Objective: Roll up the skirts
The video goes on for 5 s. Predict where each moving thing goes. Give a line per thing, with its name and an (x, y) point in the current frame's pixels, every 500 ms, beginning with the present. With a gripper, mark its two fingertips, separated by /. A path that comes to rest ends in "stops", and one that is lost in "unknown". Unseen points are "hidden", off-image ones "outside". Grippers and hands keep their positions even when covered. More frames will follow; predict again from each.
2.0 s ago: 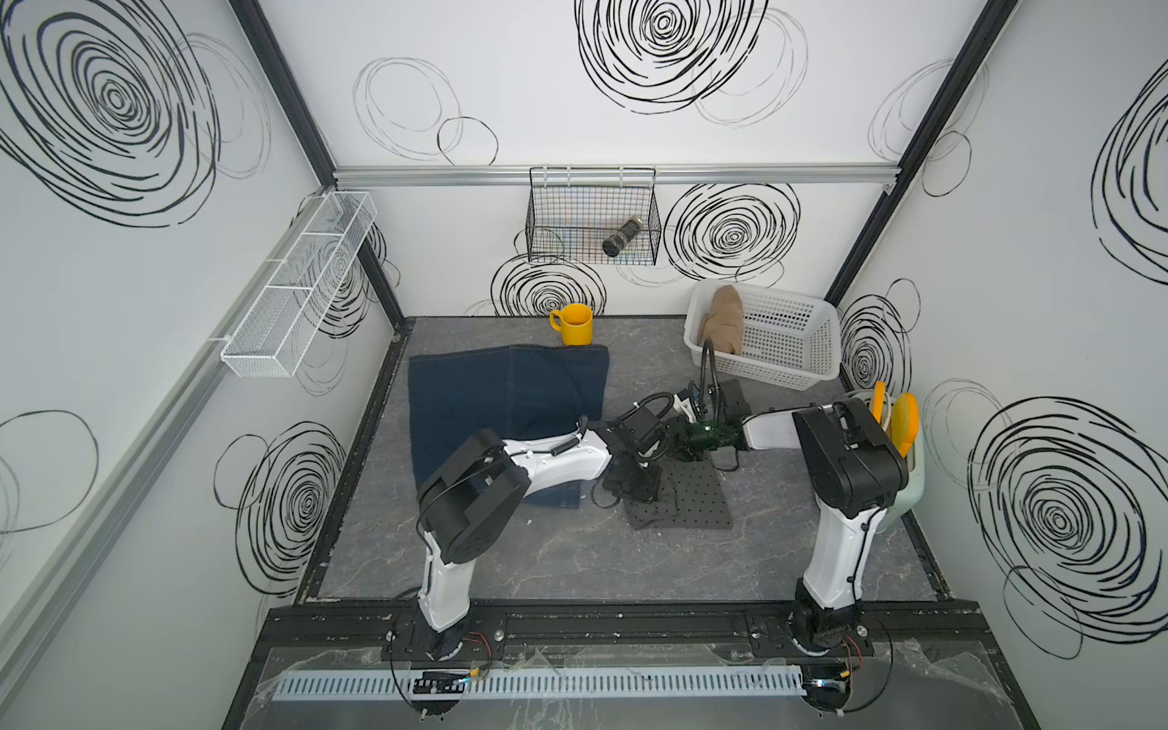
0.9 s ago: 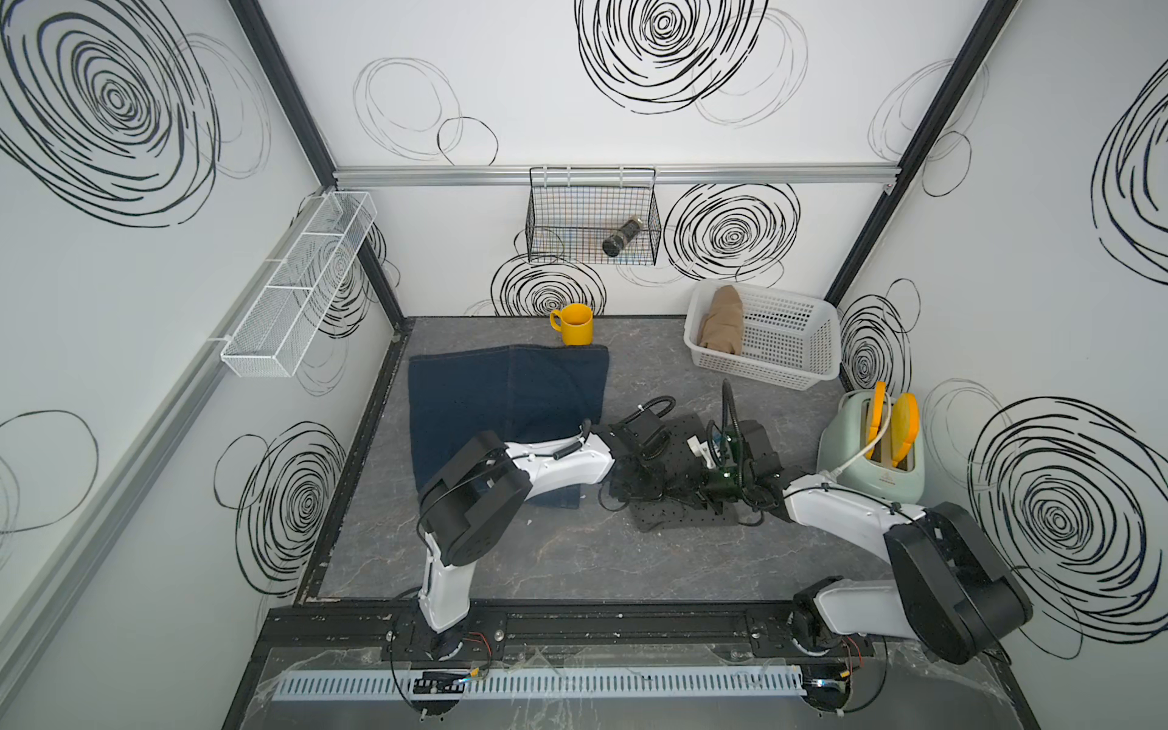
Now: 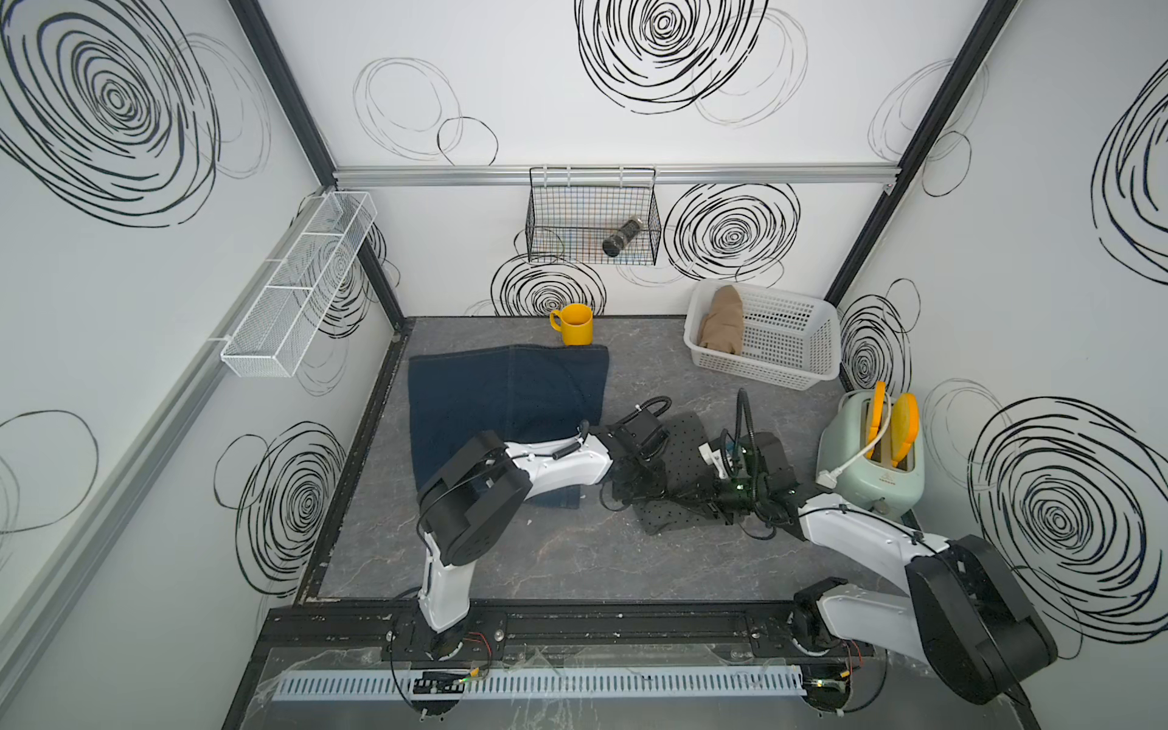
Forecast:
robot's left gripper: (649, 500)/(669, 497) (649, 499)/(669, 496) (649, 499)/(669, 496) (650, 496)/(675, 492) (656, 441)/(676, 440) (644, 448)/(661, 448) (653, 441)/(671, 439) (645, 434)/(685, 430) (606, 431)/(645, 421) (634, 484)/(663, 473) (657, 477)/(661, 475)

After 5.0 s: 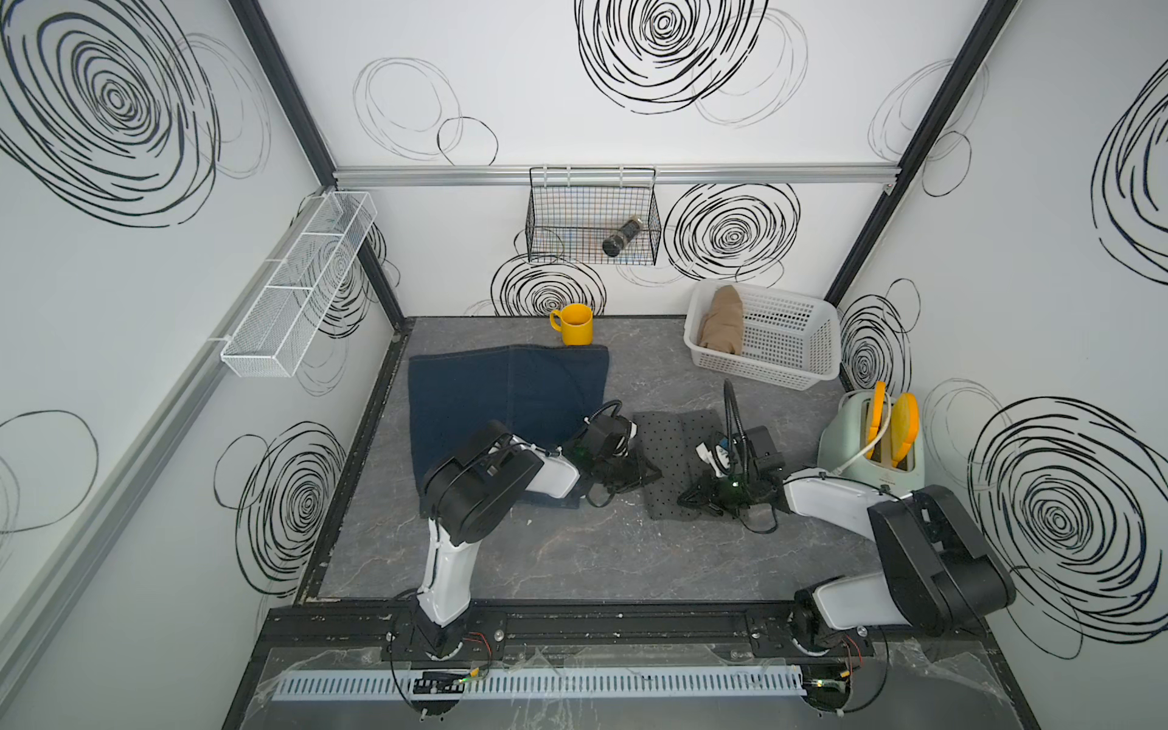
grey dotted skirt: (681, 465) (662, 458) (643, 450) (634, 445) (640, 445) (642, 445) (648, 448) (656, 451) stops
robot's left gripper: (657, 477)/(661, 475) (630, 465)/(635, 465) (591, 446)/(596, 448) (600, 441)/(604, 444) (612, 449)/(621, 455) (619, 457)/(641, 468) (642, 471)/(669, 474) (660, 473)/(691, 470) (670, 468)/(701, 463) (672, 464)/(708, 458) (648, 428)/(667, 429)
robot's right gripper: (680, 502)/(681, 503) (695, 482)/(704, 489) (674, 460)/(681, 467) (651, 445)/(654, 448) (646, 452)/(648, 455) (646, 454)/(648, 456) (654, 452)/(657, 457) (683, 452)/(695, 467) (672, 475)/(693, 487) (686, 484)/(690, 487) (687, 484)/(690, 487)

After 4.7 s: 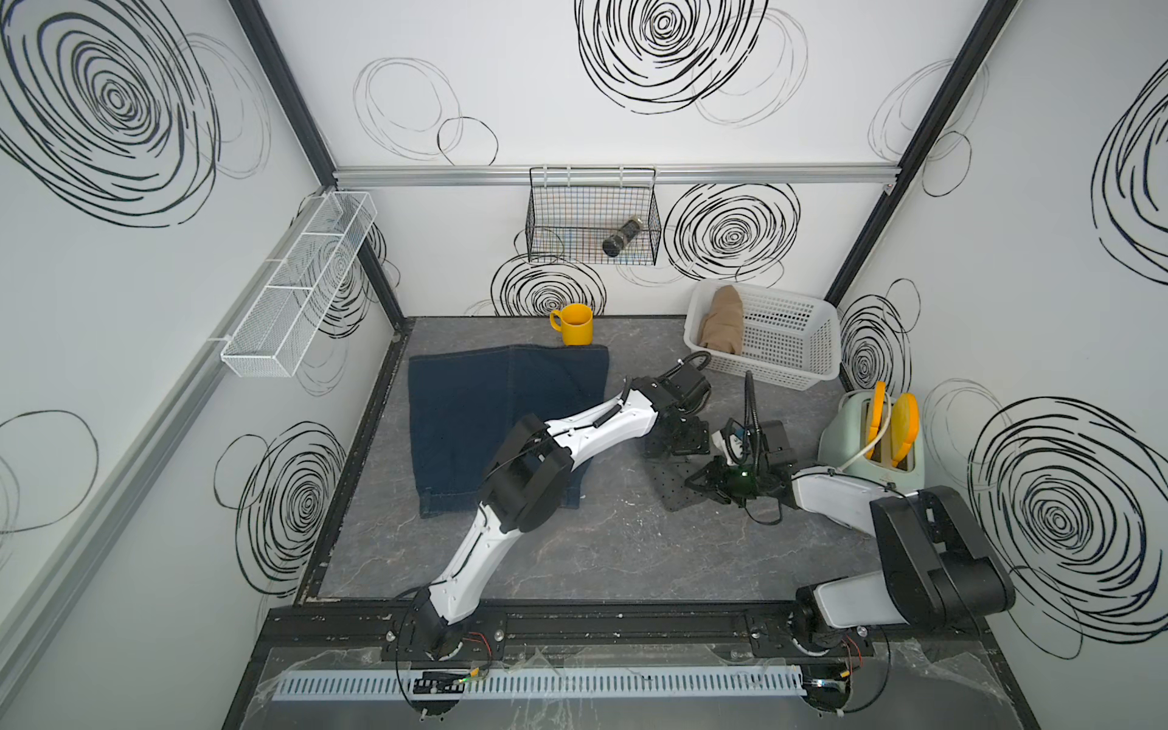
grey dotted skirt: (664, 453) (664, 453) (664, 453) (664, 453) (666, 453) (667, 450) (670, 457) (673, 464) (677, 464) (681, 464) (737, 337)
robot's left gripper: (668, 453)/(706, 451) (643, 419)/(658, 421) (640, 417)/(666, 419) (607, 413)/(647, 408) (639, 466)/(675, 459) (661, 455)/(668, 453) (662, 459)/(670, 458) (665, 478)/(673, 478) (659, 482)/(675, 481) (602, 447)/(644, 443) (572, 446)/(618, 454)
robot's right gripper: (688, 484)/(691, 486) (686, 484)/(690, 486) (686, 483)/(692, 487) (687, 484)/(691, 487) (687, 484)/(691, 487) (687, 478)/(704, 489) (688, 451)/(715, 468) (668, 446)/(688, 459) (668, 462)/(671, 464) (680, 445)/(684, 448) (741, 317)/(744, 320)

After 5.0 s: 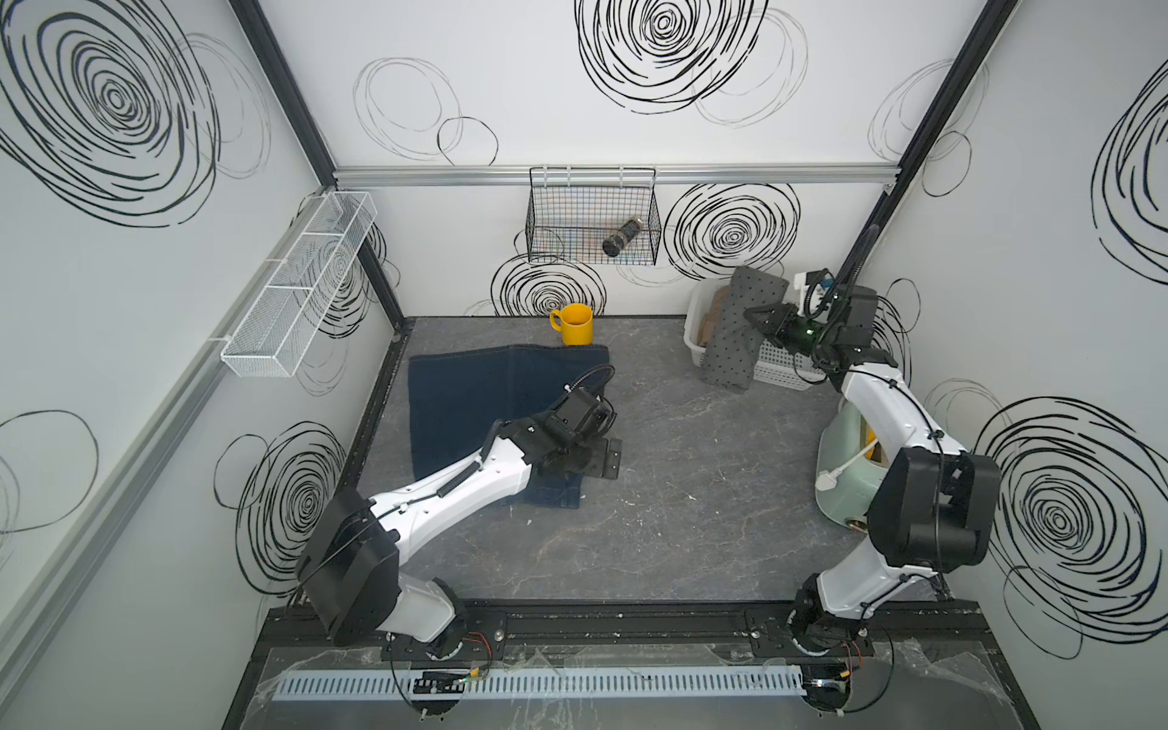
grey dotted skirt: (741, 328) (758, 324) (765, 323) (763, 327) (762, 331) stops
robot's left gripper: (571, 450)/(617, 458) (575, 480)/(618, 493) (580, 486)/(623, 500) (582, 490)/(625, 503) (582, 491)/(625, 504) (582, 491)/(625, 505) (579, 488)/(622, 500) (566, 468)/(610, 476) (516, 460)/(560, 451) (522, 476)/(565, 470) (503, 483)/(542, 463)
robot's right gripper: (746, 313)/(749, 316) (791, 303)/(793, 308) (767, 305)/(769, 309) (772, 316)/(774, 321) (764, 322)/(767, 327) (756, 315)/(766, 331) (768, 292)/(784, 315) (779, 279)/(797, 301) (764, 333)/(774, 343) (779, 301)/(796, 318) (723, 349)/(746, 359)

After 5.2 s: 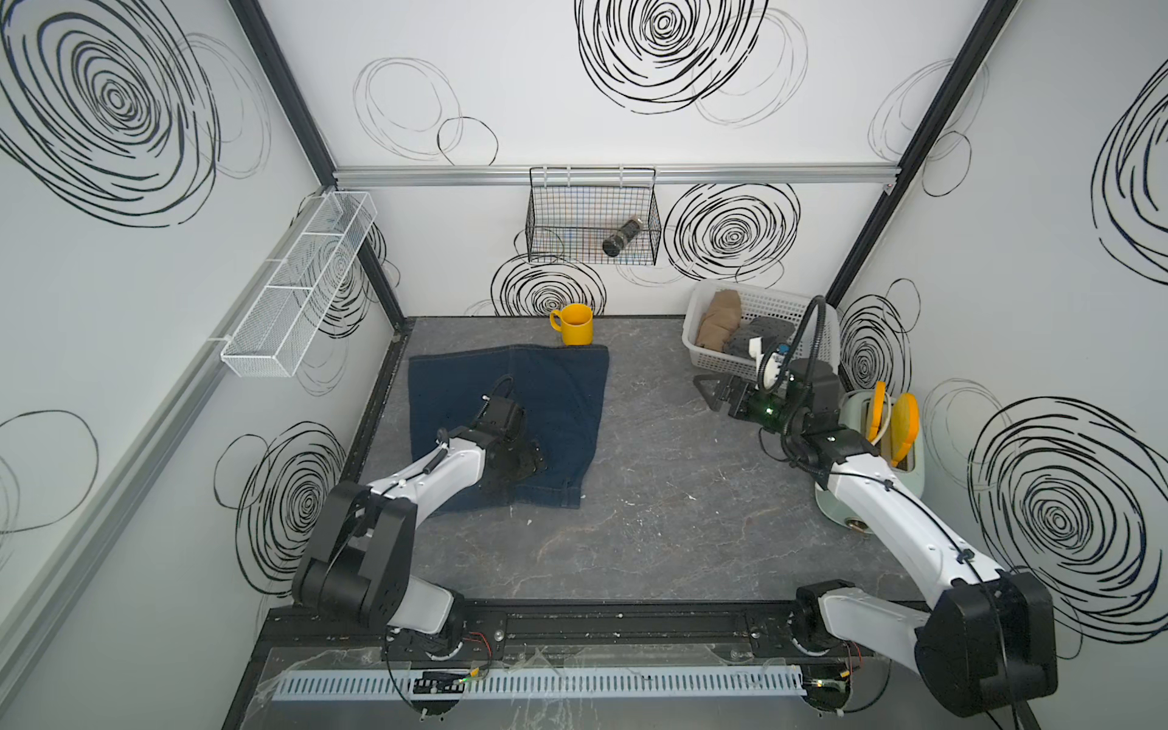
blue denim skirt: (504, 427) (504, 428) (521, 441) (577, 484) (588, 497) (586, 487) (595, 469) (604, 451) (597, 443) (581, 443) (579, 443)
robot's left gripper: (501, 484)/(541, 465) (561, 484)/(606, 490) (579, 509)/(581, 510) (689, 578)/(690, 580) (643, 553)/(644, 554) (587, 531)/(589, 531) (570, 499)/(571, 499) (621, 497)/(622, 498) (554, 500)/(556, 500) (513, 521)/(514, 521) (490, 526)/(507, 511)
robot's right gripper: (696, 378)/(724, 386) (650, 471)/(670, 475) (678, 471)/(698, 478) (712, 463)/(734, 476) (691, 431)/(719, 448) (666, 404)/(676, 409) (693, 366)/(694, 366) (731, 371)/(732, 372) (647, 345)/(648, 346) (583, 364)/(584, 364) (571, 366)/(577, 368)

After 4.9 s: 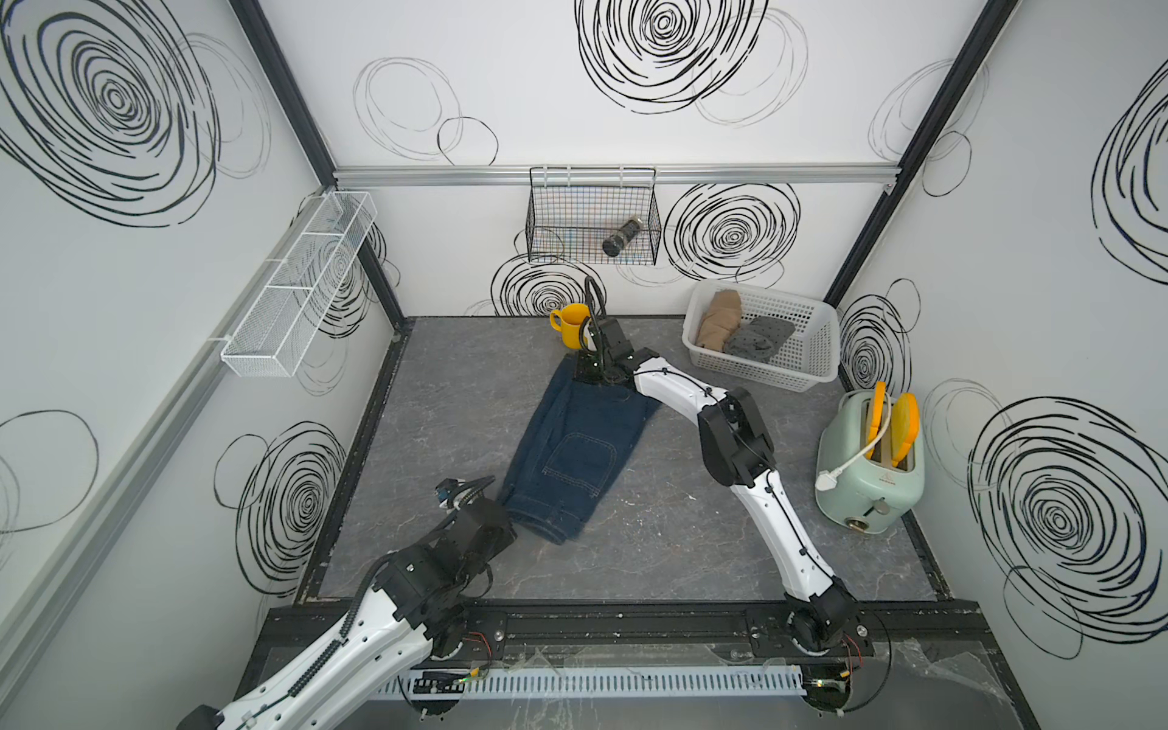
blue denim skirt: (579, 443) (579, 443) (579, 443) (579, 443) (581, 437) (583, 432) (588, 429) (591, 429) (600, 426) stops
robot's left gripper: (499, 522)/(505, 517) (469, 498)/(510, 471) (499, 503)/(542, 487) (513, 520)/(534, 505) (525, 461)/(528, 460) (485, 482)/(495, 477) (478, 448)/(515, 436) (526, 482)/(543, 476) (498, 456)/(520, 440) (496, 470)/(518, 448) (520, 453)/(527, 447)
robot's right gripper: (572, 366)/(577, 367) (583, 353)/(606, 359) (641, 380)/(669, 388) (637, 381)/(660, 386) (654, 392)/(656, 392) (665, 402)/(666, 403) (674, 386)/(687, 391) (631, 384)/(642, 387) (655, 388)/(667, 393) (636, 381)/(655, 385) (636, 352)/(662, 354)

